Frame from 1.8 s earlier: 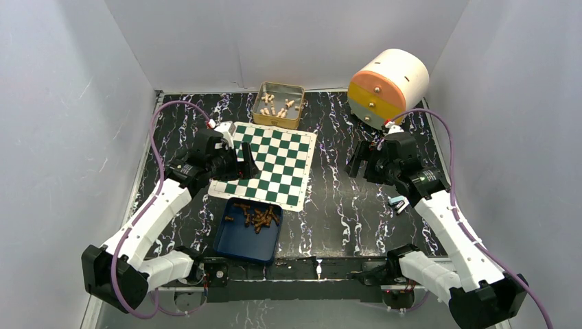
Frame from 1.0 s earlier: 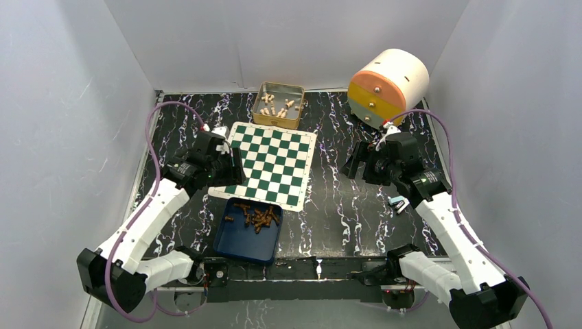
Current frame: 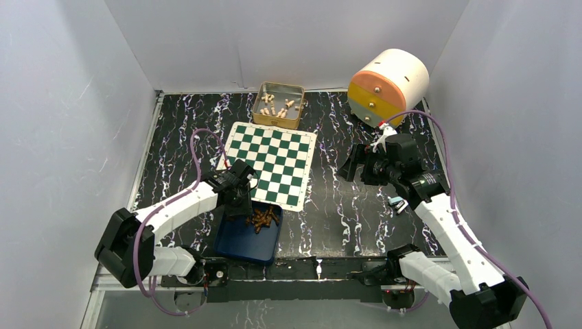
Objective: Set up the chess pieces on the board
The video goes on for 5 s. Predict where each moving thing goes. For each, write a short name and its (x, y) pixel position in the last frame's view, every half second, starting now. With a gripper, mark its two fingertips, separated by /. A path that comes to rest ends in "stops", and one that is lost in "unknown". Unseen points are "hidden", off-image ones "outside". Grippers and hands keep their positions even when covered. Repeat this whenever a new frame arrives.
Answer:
dark brown chess pawn: (247, 221) (247, 221) hidden hidden hidden hidden hidden hidden (246, 211) hidden (223, 128)
left gripper: (236, 218)/(248, 218) (241, 220)/(249, 220) (241, 216)/(248, 216) (241, 213)/(247, 213) (244, 213)/(250, 213) (244, 218)/(251, 218) (245, 223)/(252, 223) (244, 222)/(251, 222) (243, 214)/(249, 214) (246, 188)/(252, 187) (228, 145)/(232, 143)
right gripper: (337, 173)/(349, 181) (338, 173)/(349, 181) (338, 173)/(350, 181) (338, 173)/(350, 182) (326, 181)/(339, 188) (315, 186)/(330, 191) (317, 185)/(332, 191) (318, 185)/(333, 191) (314, 185)/(329, 190) (312, 187)/(327, 192) (317, 189)/(332, 195)

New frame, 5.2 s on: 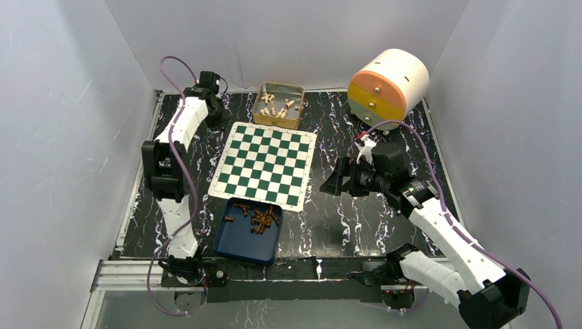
dark brown chess pawn: (223, 128) (235, 126) (238, 125) (245, 125) (248, 129) stops
left gripper: (220, 128)/(225, 126) (233, 125)/(237, 124) (236, 125)/(240, 124) (242, 125)/(247, 124) (244, 129)/(250, 127) (242, 129)/(250, 127) (236, 128)/(247, 125) (227, 151)/(239, 150) (234, 193)/(246, 193) (242, 215)/(254, 216) (246, 222)/(257, 223)

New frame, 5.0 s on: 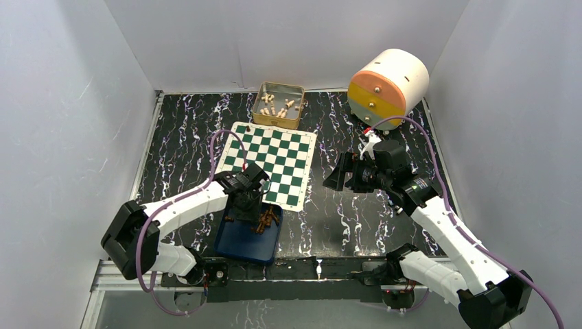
dark brown chess pawn: (252, 228) (252, 228) (252, 227) hidden hidden hidden (248, 136) stops
left gripper: (246, 222)/(257, 223) (248, 226)/(256, 227) (249, 226)/(255, 227) (261, 185)/(266, 184) (245, 145)/(250, 144) (244, 135)/(249, 133) (245, 137)/(251, 135) (246, 137)/(251, 135) (244, 137)/(252, 135) (242, 134)/(253, 132) (240, 131)/(252, 129)

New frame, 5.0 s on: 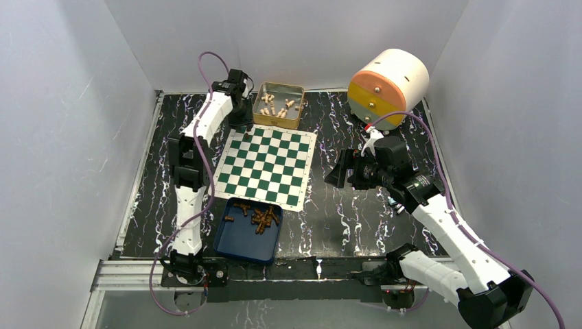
dark brown chess pawn: (256, 213) (256, 213) (256, 213) (256, 213) (256, 213) hidden hidden hidden hidden (240, 138) (243, 142)
left gripper: (240, 131)/(252, 129) (227, 146)/(238, 144) (243, 189)/(254, 190) (245, 211)/(256, 211) (248, 212)/(258, 212) (251, 214)/(258, 213) (254, 206)/(260, 205) (256, 190)/(262, 189) (258, 174)/(263, 172) (240, 144)/(246, 142) (240, 143)/(246, 141)

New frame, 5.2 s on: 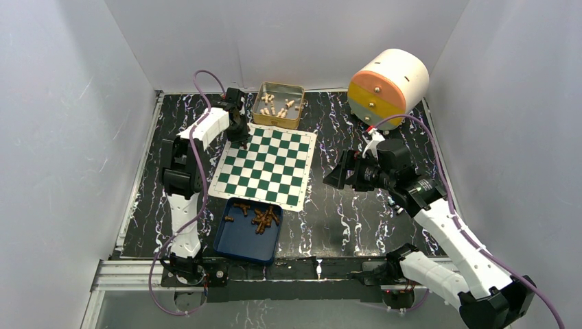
left gripper: (242, 145)/(247, 144) (241, 145)/(248, 143) (241, 143)/(249, 142) (236, 146)/(246, 144) (229, 154)/(240, 151) (230, 176)/(238, 170) (242, 176)/(248, 172) (241, 175)/(246, 171) (226, 181)/(232, 175) stops
right gripper: (323, 181)/(338, 189) (323, 180)/(337, 187) (323, 180)/(337, 187) (322, 181)/(337, 187) (319, 184)/(333, 190) (292, 198)/(304, 204) (267, 212)/(276, 219) (257, 219)/(266, 224) (255, 222)/(264, 227) stops

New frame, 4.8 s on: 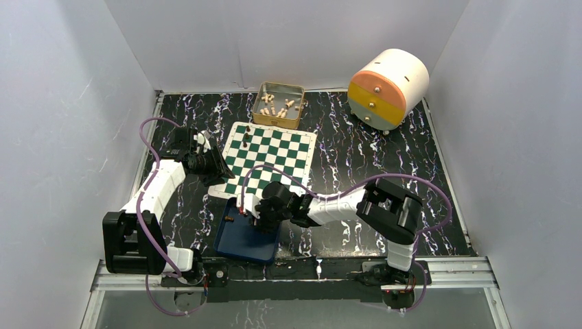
left gripper: (228, 182)/(236, 176) (229, 182)/(237, 176) (235, 182)/(243, 176) (247, 182)/(254, 176) (256, 184)/(263, 179) (256, 185)/(263, 179) (251, 175)/(259, 170) (247, 177)/(255, 172) (245, 180)/(252, 175) (237, 177)/(244, 171) (230, 176)/(236, 170)
right gripper: (256, 227)/(263, 230) (256, 223)/(260, 225) (251, 208)/(255, 212) (258, 191)/(261, 195) (258, 186)/(260, 190) (258, 185)/(261, 188) (272, 176)/(275, 180) (271, 174)/(274, 178) (268, 174)/(271, 178) (270, 167)/(275, 173) (270, 168)/(277, 174)

